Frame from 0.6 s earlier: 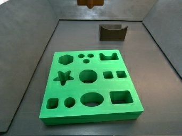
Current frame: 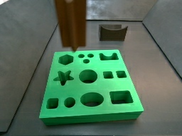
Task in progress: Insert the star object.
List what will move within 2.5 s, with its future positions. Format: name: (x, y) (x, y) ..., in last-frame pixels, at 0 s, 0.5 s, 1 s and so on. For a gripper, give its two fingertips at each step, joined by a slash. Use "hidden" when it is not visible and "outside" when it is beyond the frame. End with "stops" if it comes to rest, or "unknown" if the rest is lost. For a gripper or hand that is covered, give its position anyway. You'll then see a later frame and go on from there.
brown star peg: (72, 20) (65, 47) (62, 61) (60, 63) (56, 65) (53, 68)
green shape board: (90, 87) (90, 87) (90, 87) (89, 87) (86, 87) (84, 87)
robot gripper: outside (55, 31)/(73, 30) (53, 47)/(71, 46) (51, 50)/(68, 49) (46, 53)/(63, 52) (43, 58)/(60, 56)

